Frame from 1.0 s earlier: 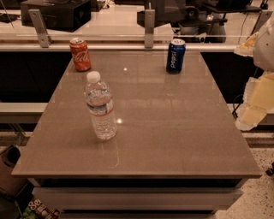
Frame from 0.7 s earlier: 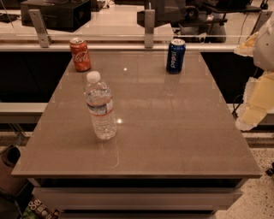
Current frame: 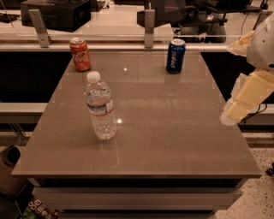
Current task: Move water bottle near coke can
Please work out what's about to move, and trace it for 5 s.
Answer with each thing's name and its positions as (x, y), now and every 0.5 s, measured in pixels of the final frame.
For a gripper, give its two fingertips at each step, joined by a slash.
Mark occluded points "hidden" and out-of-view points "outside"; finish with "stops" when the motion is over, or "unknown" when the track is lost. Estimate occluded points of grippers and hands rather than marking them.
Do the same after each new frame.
robot gripper: (225, 121)/(228, 49) (193, 119)/(203, 52) (162, 119)/(176, 56) (138, 119)/(153, 59) (123, 121)/(139, 61) (108, 123)/(125, 64) (100, 121)/(116, 66) (95, 117)/(109, 67) (91, 105)/(101, 77) (89, 101)/(96, 79) (88, 101)/(94, 80)

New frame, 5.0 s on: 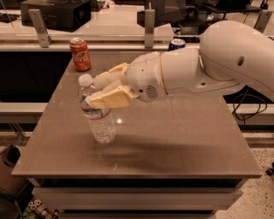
clear plastic water bottle: (97, 109) (102, 95) (107, 81) (108, 66) (108, 51) (106, 42) (100, 46) (97, 50) (97, 53) stops
robot gripper: (88, 101)/(94, 80) (93, 85)/(99, 66) (98, 69)/(104, 52) (98, 53)/(105, 37) (99, 36)/(106, 22) (98, 27)/(105, 14) (94, 32)/(100, 21) (90, 37)/(97, 27) (89, 39)/(95, 29) stops

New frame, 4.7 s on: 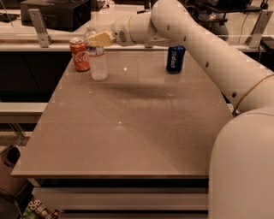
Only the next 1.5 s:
robot gripper: (88, 40)/(95, 30) (87, 40)/(94, 30) (84, 44)/(100, 28) (81, 48)/(105, 27)

